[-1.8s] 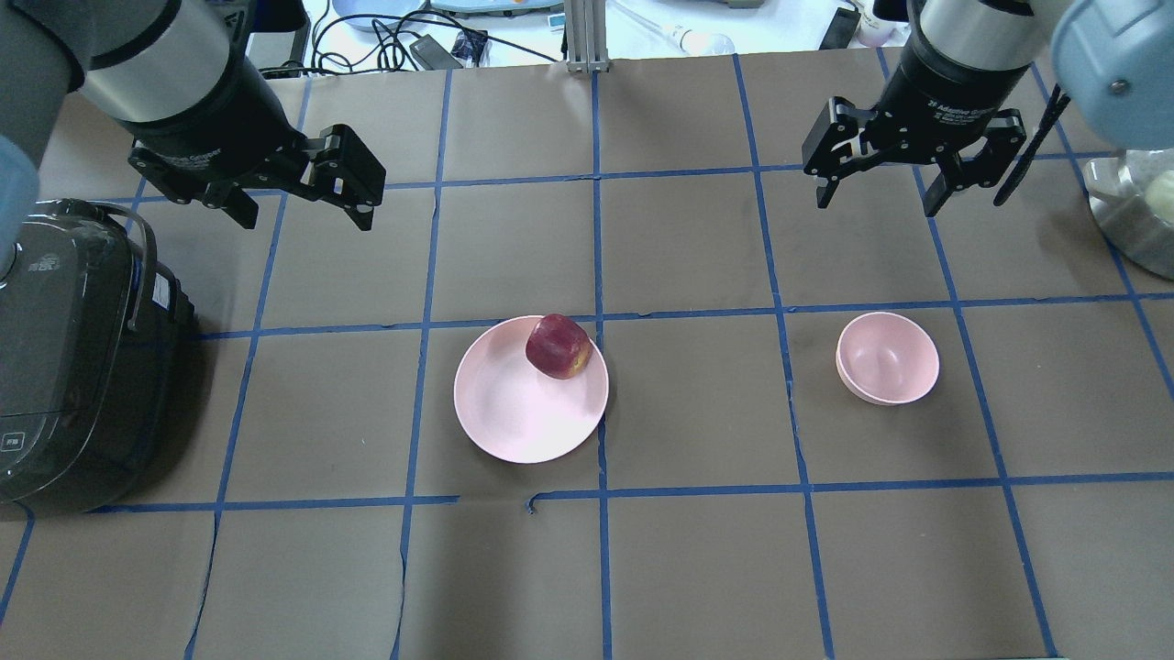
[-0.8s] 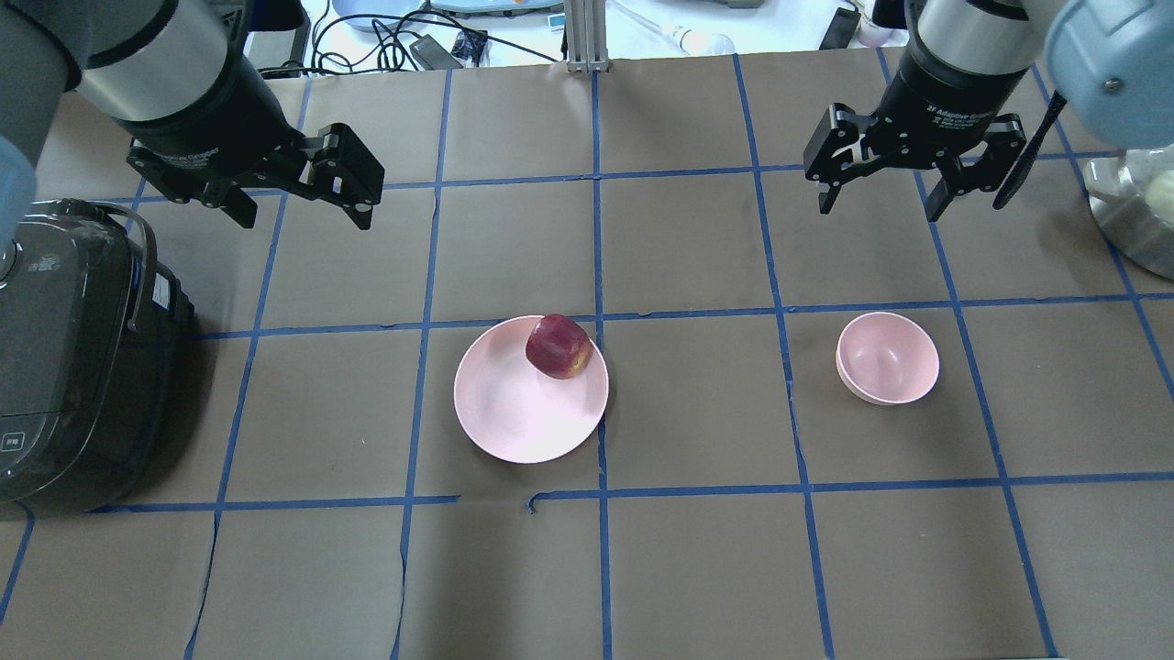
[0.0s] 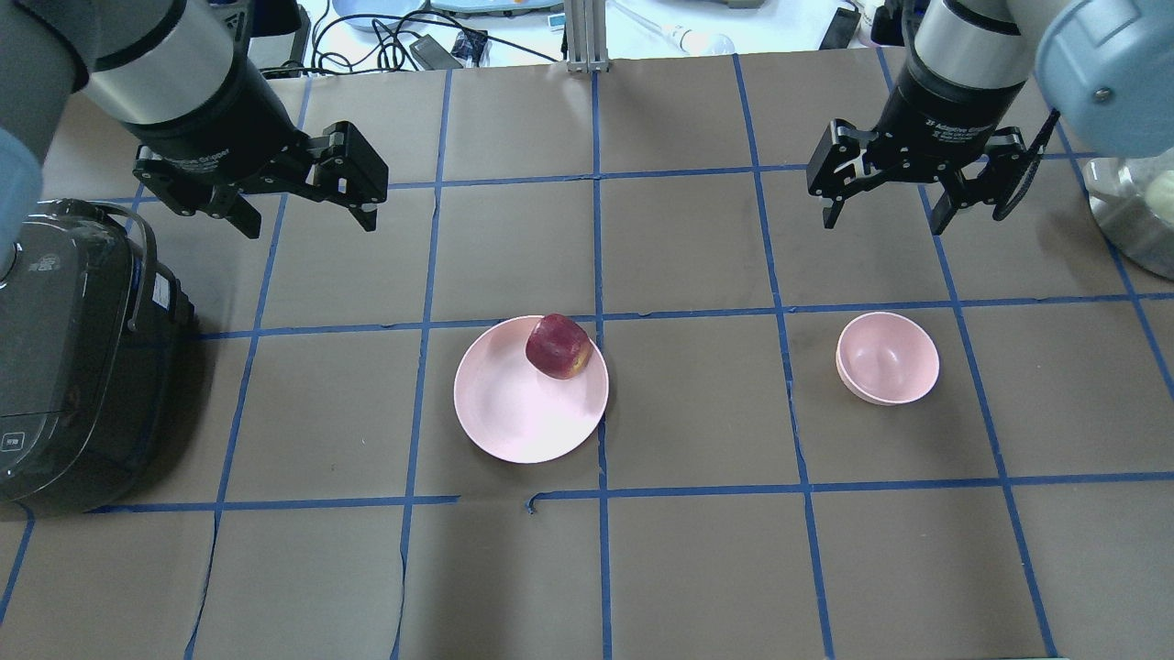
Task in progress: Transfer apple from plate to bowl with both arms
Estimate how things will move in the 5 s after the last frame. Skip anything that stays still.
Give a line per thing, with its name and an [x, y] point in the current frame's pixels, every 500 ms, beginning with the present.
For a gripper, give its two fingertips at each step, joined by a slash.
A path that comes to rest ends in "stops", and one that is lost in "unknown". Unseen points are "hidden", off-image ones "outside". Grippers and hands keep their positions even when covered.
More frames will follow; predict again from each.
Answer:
small pink bowl: [888, 358] [888, 358] [888, 358] [888, 358] [888, 358] [888, 358] [888, 358] [887, 358] [878, 356] [843, 336] [808, 316]
robot's left gripper: [262, 229]/[368, 221] [262, 229]/[368, 221] [261, 229]/[367, 221] [260, 228]/[367, 220] [264, 224]/[371, 217] [275, 227]/[379, 220] [356, 236]/[447, 224] [458, 282]/[538, 275] [491, 319]/[563, 319] [524, 325]/[589, 346] [527, 330]/[584, 363]
robot's right gripper: [829, 222]/[925, 228] [854, 229]/[954, 230] [857, 237]/[956, 236] [850, 239]/[947, 236] [856, 263]/[944, 260] [896, 310]/[971, 308] [902, 347]/[971, 345] [901, 363]/[950, 363] [909, 362]/[915, 363] [916, 336]/[919, 336] [853, 322]/[856, 323]

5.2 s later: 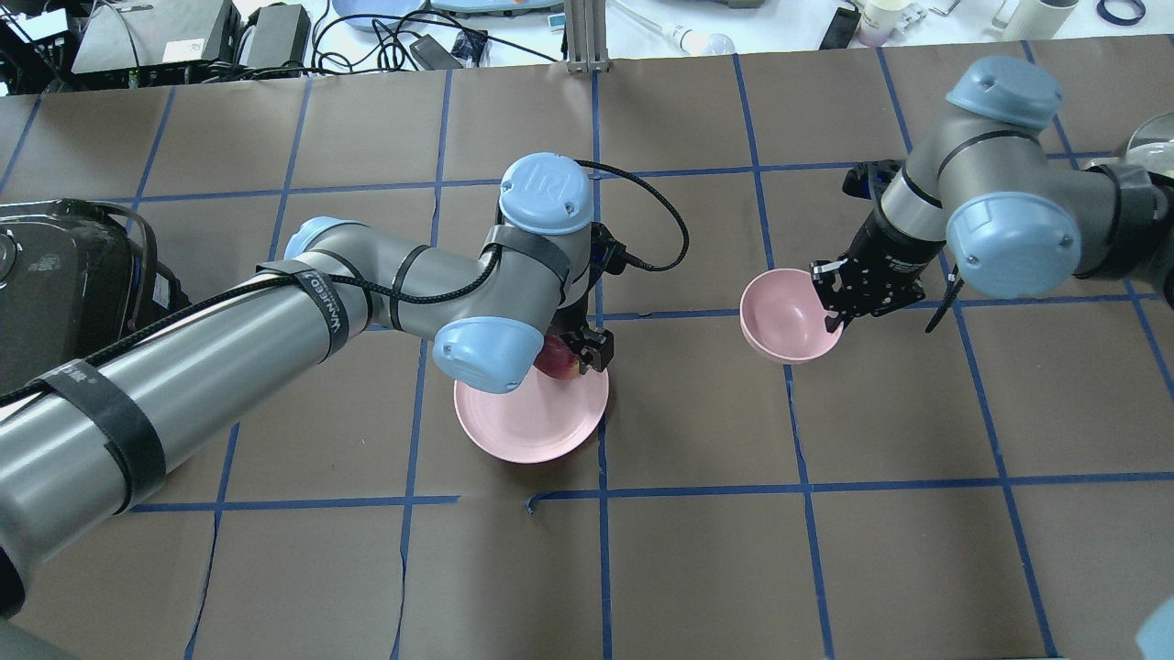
red apple: [558, 346] [544, 330] [514, 293] [506, 275] [538, 288] [629, 310] [705, 339] [707, 349] [701, 356] stops
small pink bowl: [791, 315] [762, 323] [708, 341] [695, 356] stops
robot's left gripper: [528, 333]/[583, 366] [533, 330]/[574, 355] [495, 287]/[543, 306] [478, 274]/[535, 277] [506, 291]/[562, 284] [596, 316]/[651, 300] [673, 344]/[725, 328] [678, 360]/[729, 345] [674, 366]/[724, 352] [670, 368]/[722, 357] [646, 327]/[713, 318]
robot's right gripper: [826, 326]/[829, 326] [779, 341]/[782, 342] [741, 354]/[744, 354] [724, 366]/[742, 370] [731, 333]/[776, 342] [788, 262]/[865, 274] [855, 243]/[936, 253] [867, 247]/[951, 256] [869, 241]/[953, 251] [876, 225]/[962, 234] [883, 204]/[971, 213]

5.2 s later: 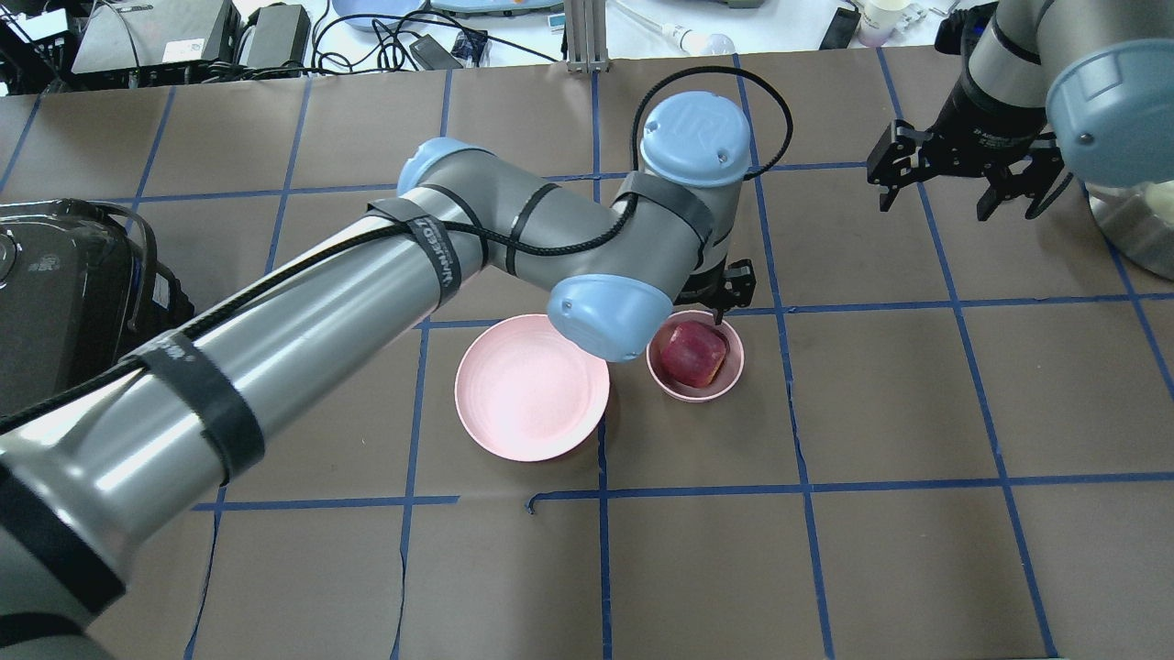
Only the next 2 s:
robot's left gripper: [631, 308]/[702, 299] [561, 284]/[655, 280] [423, 258]/[526, 250] [294, 198]/[394, 186] [272, 171]/[372, 163]
robot's right gripper: [885, 186]/[975, 195] [840, 174]/[934, 179] [803, 179]/[898, 181] [803, 193]/[900, 195] [807, 202]/[905, 204]

